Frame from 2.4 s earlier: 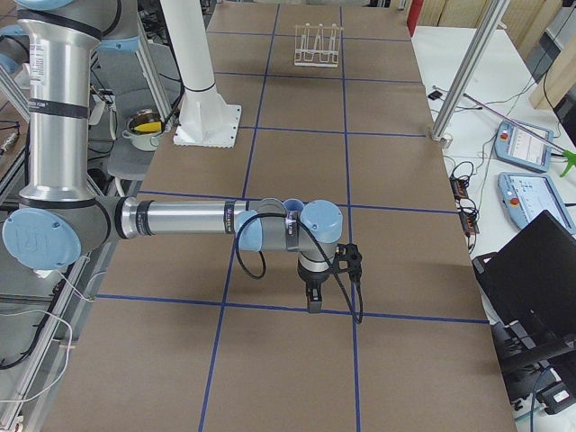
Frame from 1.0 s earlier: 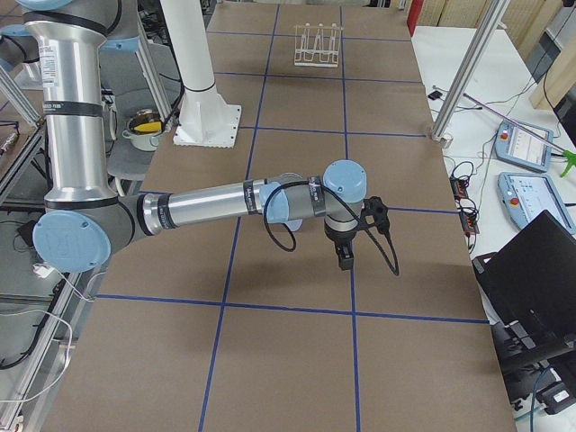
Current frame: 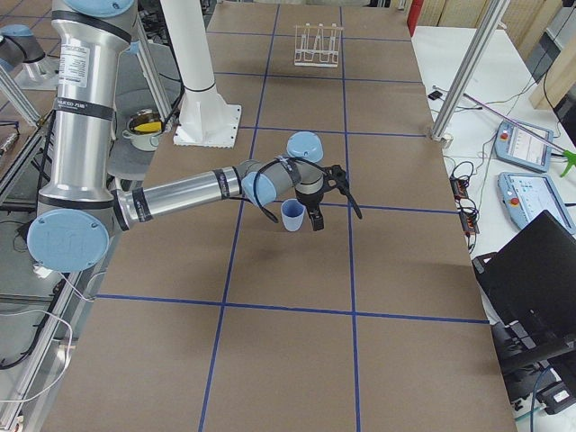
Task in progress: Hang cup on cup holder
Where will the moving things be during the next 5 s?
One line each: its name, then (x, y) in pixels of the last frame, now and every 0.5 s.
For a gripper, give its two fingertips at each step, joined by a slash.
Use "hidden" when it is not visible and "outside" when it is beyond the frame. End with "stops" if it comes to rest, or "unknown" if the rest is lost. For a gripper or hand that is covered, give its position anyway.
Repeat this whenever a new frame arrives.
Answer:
light blue cup: (292, 215) (292, 215) (292, 215) (290, 214) (299, 197) (316, 170) (315, 133) (312, 96) (306, 65) (293, 46) (280, 26)
robot's left gripper: outside outside outside outside outside outside outside outside (329, 2)/outside (321, 1)/outside (304, 8)/outside
robot's right gripper: (309, 206)/(318, 229) (291, 209)/(300, 230) (286, 213)/(293, 227) (290, 220)/(291, 224) (300, 206)/(301, 207) (323, 167)/(324, 168) (332, 133)/(332, 134) (321, 105)/(322, 107) (307, 80)/(308, 81) (290, 62)/(290, 63) (276, 42)/(277, 43)

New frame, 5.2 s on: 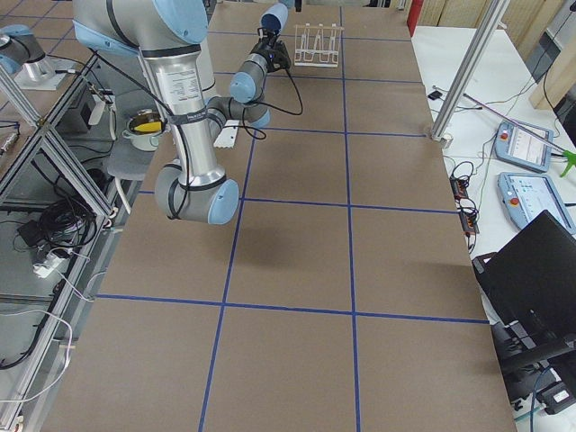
light blue cup: (275, 17) (282, 15) (282, 13) (281, 12) (280, 12) (279, 12) (278, 12) (278, 12) (287, 11) (300, 11) (312, 11)
robot's left gripper: (298, 12)/outside (290, 14)/outside (285, 16)/outside (280, 18)/outside (279, 19)/outside (279, 16)/outside (278, 15)/outside (278, 16)/outside (283, 15)/outside (297, 15)/(298, 1) (311, 7)/outside
robot's right gripper: (276, 34)/(276, 35) (284, 30)/(284, 31) (287, 28)/(287, 29) (285, 25)/(285, 27) (281, 26)/(282, 27) (281, 25)/(281, 26) (280, 21)/(284, 31) (280, 26)/(289, 49) (305, 57)/(312, 82) (336, 98)/(339, 124) (347, 157)/(352, 183)

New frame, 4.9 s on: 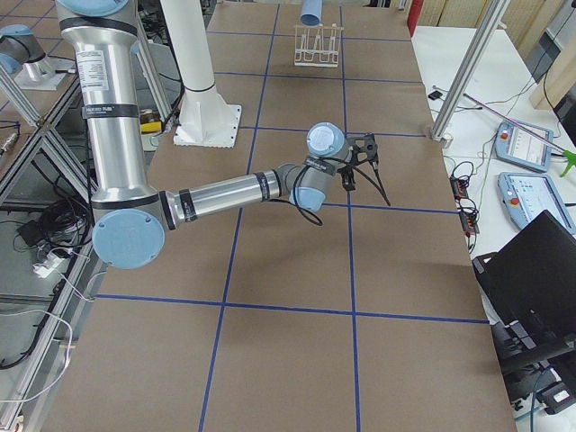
light blue cup: (311, 11) (320, 9) (329, 8) (334, 8) (338, 9) (340, 11) (337, 15) (334, 20) (332, 24) (333, 29) (334, 34)
robot's left gripper: (310, 8)/outside (321, 3)/outside (329, 2)/outside (333, 2)/outside (339, 3)/(337, 3) (339, 3)/(335, 7) (333, 6)/(330, 12) (332, 11)/(329, 18) (331, 15)/(328, 22) (333, 19)/(329, 26) (334, 25)/(331, 32)
robot's right gripper: (347, 150)/(351, 176) (348, 201)/(355, 228) (340, 235)/(349, 262) (335, 248)/(344, 277) (330, 263)/(339, 293) (322, 276)/(329, 307) stops

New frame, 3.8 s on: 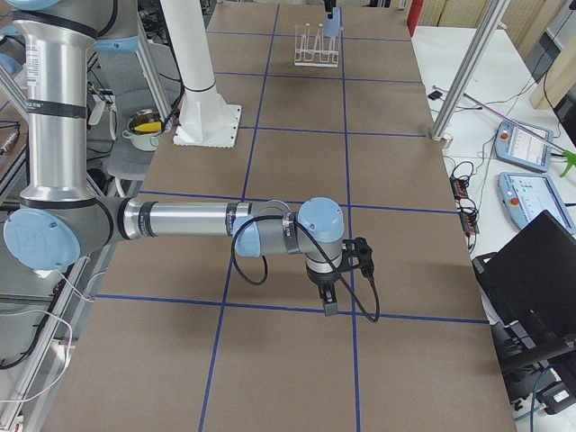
light blue cup: (332, 23) (333, 27) (334, 32) (333, 38) (333, 43) (332, 46) stops
robot's left gripper: (331, 14)/(328, 21) (332, 17)/(328, 25) (333, 22)/(330, 29) (334, 31)/(331, 39) (333, 37)/(330, 44) (333, 37)/(329, 45) (336, 30)/(332, 40) (344, 1)/(338, 12) outside outside outside
robot's right gripper: (322, 277)/(329, 309) (322, 277)/(329, 309) (322, 277)/(329, 309) (322, 277)/(329, 309) (322, 277)/(329, 309) (320, 279)/(327, 311) (317, 283)/(324, 316) (312, 290)/(317, 323) stops

